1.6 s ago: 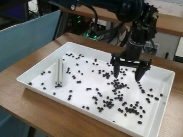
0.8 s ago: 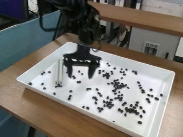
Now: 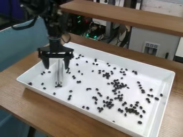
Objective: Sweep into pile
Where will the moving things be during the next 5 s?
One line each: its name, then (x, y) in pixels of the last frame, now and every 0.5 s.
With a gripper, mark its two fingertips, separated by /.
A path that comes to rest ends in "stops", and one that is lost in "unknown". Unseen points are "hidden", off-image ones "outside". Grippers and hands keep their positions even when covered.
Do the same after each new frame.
silver aluminum bar: (59, 72) (59, 72) (59, 72) (59, 71) (61, 67) (62, 63) (63, 59) (77, 63) (101, 72) (117, 75) (124, 73)
black beans: (110, 90) (110, 90) (110, 90) (110, 90) (110, 90) (110, 90) (110, 90) (111, 91) (114, 93) (120, 96) (127, 99)
black robot gripper: (47, 69)/(66, 69) (50, 71)/(66, 71) (52, 73)/(65, 73) (55, 74)/(65, 74) (56, 69)/(65, 70) (58, 64)/(66, 66) (59, 59)/(67, 63) (72, 63)/(80, 67) (97, 72)/(105, 76) (112, 75)/(121, 79) (120, 73)/(129, 79)

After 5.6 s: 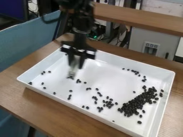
silver aluminum bar: (75, 63) (54, 61) (44, 62) (51, 66) (61, 72) (70, 76) (88, 85) (111, 99) (117, 96) (94, 74) (74, 72)
black beans: (127, 99) (127, 99) (127, 99) (127, 99) (127, 99) (127, 99) (128, 100) (132, 102) (136, 105) stops
black robot gripper: (70, 66)/(80, 69) (49, 64)/(58, 67) (39, 64)/(48, 67) (47, 67)/(56, 71) (57, 73)/(65, 77) (65, 77)/(74, 81) (83, 86)/(92, 91) (106, 100)/(116, 105) (111, 98)/(121, 103) (89, 76)/(98, 80) (70, 72)/(78, 77)

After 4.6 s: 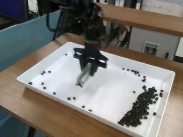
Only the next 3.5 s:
silver aluminum bar: (87, 71) (71, 72) (57, 75) (60, 80) (75, 86) (89, 91) (107, 95) (121, 99)
black robot gripper: (82, 72)/(92, 76) (67, 72)/(74, 77) (53, 76)/(59, 81) (56, 80)/(63, 86) (70, 86)/(78, 91) (84, 92)/(93, 96) (100, 96)/(112, 100) (114, 100)/(127, 102)

